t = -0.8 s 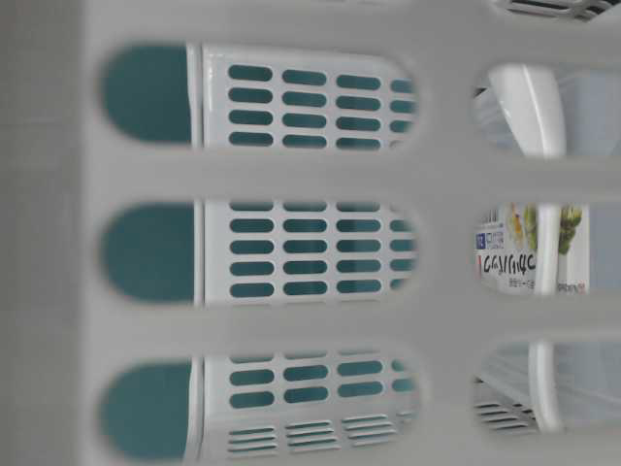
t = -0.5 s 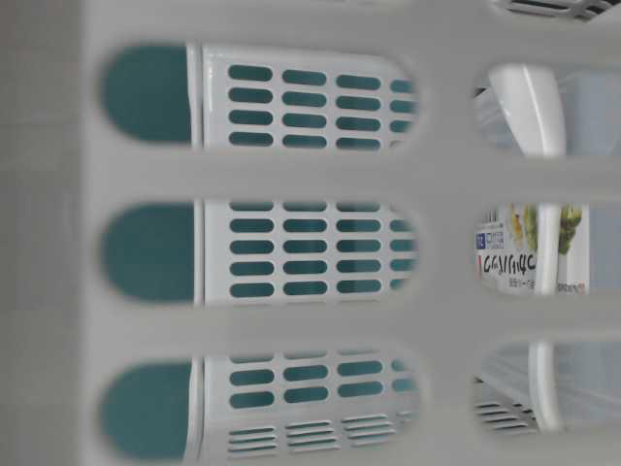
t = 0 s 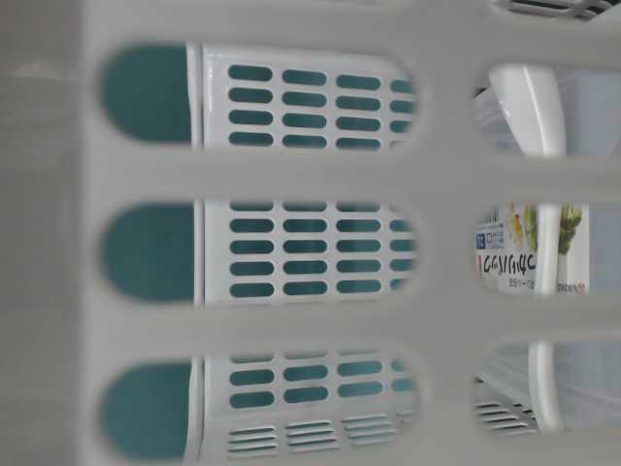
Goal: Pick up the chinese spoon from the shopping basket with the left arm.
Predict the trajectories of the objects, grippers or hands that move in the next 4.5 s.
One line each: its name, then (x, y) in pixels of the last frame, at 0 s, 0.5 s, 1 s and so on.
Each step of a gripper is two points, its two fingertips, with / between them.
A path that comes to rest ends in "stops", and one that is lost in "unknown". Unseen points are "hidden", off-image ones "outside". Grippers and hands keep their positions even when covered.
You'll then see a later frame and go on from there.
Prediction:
white chinese spoon: (539, 214) (539, 214) (539, 214) (544, 212) (326, 213) (194, 214) hidden hidden hidden hidden
black robot gripper: outside (244, 289)/(233, 325) (550, 229)/(531, 259) (613, 250)/(590, 272) (370, 244)/(340, 275) (223, 241)/(189, 277) outside outside outside outside

